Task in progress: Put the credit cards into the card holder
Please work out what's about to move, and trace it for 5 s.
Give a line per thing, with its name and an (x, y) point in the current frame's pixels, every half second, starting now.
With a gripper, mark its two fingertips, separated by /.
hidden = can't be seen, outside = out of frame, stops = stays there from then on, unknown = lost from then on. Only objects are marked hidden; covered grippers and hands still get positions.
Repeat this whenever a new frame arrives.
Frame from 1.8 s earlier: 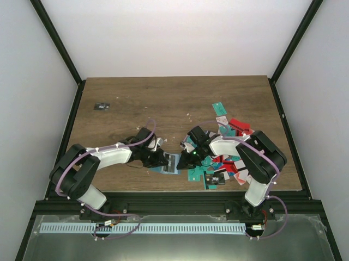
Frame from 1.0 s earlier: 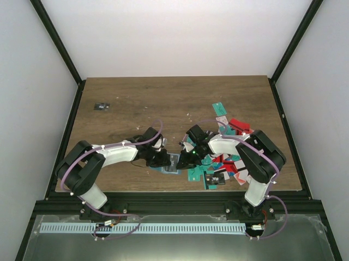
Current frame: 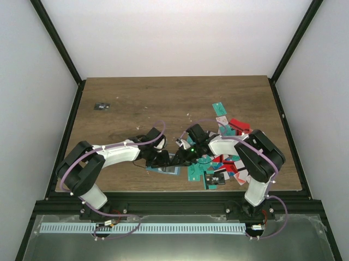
robot's left gripper: (165, 166)/(171, 165) (160, 164)/(167, 163) (148, 159)/(155, 160) (163, 155)/(167, 155) (164, 160)/(164, 161) (164, 167)/(164, 167) (163, 167)/(163, 167) (163, 167)/(164, 167) (164, 167)/(164, 167) (164, 167)/(164, 167) (159, 158)/(159, 158)
robot's right gripper: (171, 164)/(173, 165) (171, 166)/(173, 166) (171, 165)/(173, 166) (173, 161)/(176, 161) (174, 158)/(178, 160) (175, 154)/(179, 156) (173, 156)/(178, 158) (173, 157)/(177, 159) (171, 159)/(176, 161) (169, 158)/(173, 160) (166, 156)/(170, 157)

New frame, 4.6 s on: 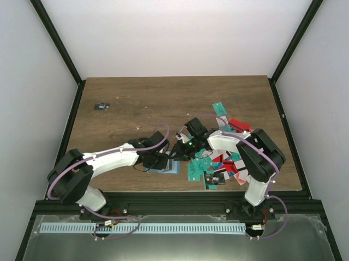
robot's left gripper: (164, 165)/(164, 165) (156, 159)/(157, 159) (148, 158)/(149, 158) (146, 162)/(147, 162) (149, 159)/(154, 159) (174, 162)/(178, 162) (204, 166)/(208, 167) (213, 165)/(217, 166) (215, 171)/(220, 172) (217, 174)/(221, 175) (217, 176)/(221, 177)
robot's right gripper: (168, 158)/(172, 159) (165, 155)/(169, 157) (155, 155)/(160, 157) (152, 157)/(157, 158) (164, 154)/(170, 154) (192, 160)/(205, 162) (209, 174)/(229, 183) (209, 180)/(227, 192) (212, 182)/(229, 197) (214, 182)/(230, 198) (214, 183)/(229, 200)

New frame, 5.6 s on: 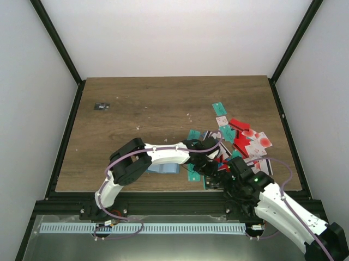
robot's left gripper: (212, 175)/(217, 176) (212, 178)/(216, 179) (213, 178)/(217, 179) (213, 178)/(217, 179) (215, 175)/(219, 176) (211, 176)/(215, 177) (211, 176)/(215, 177) (212, 180)/(216, 181) (212, 182)/(216, 183) (212, 183)/(216, 184) (210, 172)/(215, 173)
robot's right gripper: (213, 181)/(224, 194) (215, 183)/(224, 194) (215, 183)/(221, 192) (214, 183)/(220, 192) (214, 182)/(219, 191) (213, 180)/(220, 191) (213, 180)/(220, 192) (214, 185)/(220, 194) (216, 187)/(219, 192) (217, 188)/(218, 190) (218, 183)/(218, 183)

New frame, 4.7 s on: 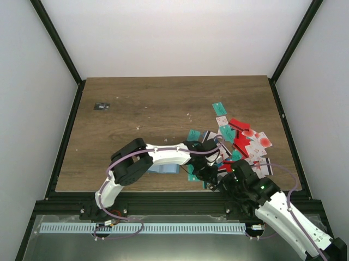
black credit card: (217, 184) (216, 170) (194, 155) (172, 154) (167, 159) (166, 159) (165, 159) (163, 160) (163, 163) (161, 163) (158, 163)
robot's left gripper: (212, 182)/(216, 183) (207, 160)/(211, 160) (165, 144)/(170, 143) (144, 152)/(147, 151) (143, 157)/(146, 156) (143, 160)/(146, 159) (143, 162)/(146, 162) stops
robot's right gripper: (217, 186)/(218, 187) (218, 176)/(218, 176) (196, 158)/(196, 158) (173, 158)/(173, 158) (169, 161)/(169, 161) (169, 162)/(169, 162) (166, 162)/(167, 162) (165, 162)/(165, 162) (165, 166)/(165, 166) (163, 166)/(163, 166) (161, 165)/(161, 166)

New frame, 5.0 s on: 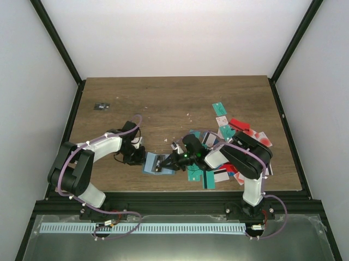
black credit card: (158, 163) (155, 163) (151, 164) (152, 165) (150, 165) stops
robot's left gripper: (143, 164)/(146, 163) (141, 164)/(145, 163) (141, 164)/(144, 163) (137, 166)/(143, 164) (130, 164)/(138, 163) (132, 162)/(139, 161) (134, 159)/(142, 157) (151, 155)/(157, 154) (189, 157)/(195, 158) (202, 162)/(208, 163) (203, 167)/(209, 168)
robot's right gripper: (160, 166)/(161, 166) (158, 166)/(158, 166) (153, 165)/(154, 165) (153, 166)/(157, 168) (150, 165)/(156, 166) (147, 167)/(154, 168) (146, 163)/(154, 164) (177, 166)/(193, 167) (203, 183)/(220, 189) (203, 187)/(216, 198) (202, 184)/(214, 197)

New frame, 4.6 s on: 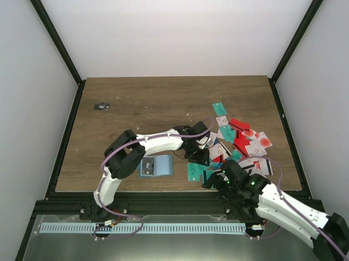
teal card with black stripe: (208, 179) (209, 182) (210, 185) (210, 184) (209, 183) (208, 182) (208, 178) (205, 160) (197, 137) (187, 114) (179, 100)
robot's left gripper: (202, 163)/(208, 164) (204, 168)/(209, 169) (206, 173)/(211, 175) (207, 174)/(212, 176) (207, 173)/(212, 175) (207, 173)/(212, 175) (207, 172)/(212, 174) (196, 142)/(201, 143) (167, 121)/(175, 119) (162, 116)/(171, 111) (170, 105)/(172, 103)
robot's right gripper: (203, 186)/(216, 198) (202, 184)/(214, 197) (202, 184)/(212, 196) (204, 186)/(211, 194) (207, 189)/(211, 192) (209, 190)/(211, 191) (208, 187)/(209, 187) (204, 169)/(204, 169) (199, 137)/(199, 137) (187, 114)/(187, 115) (179, 112)/(179, 112)

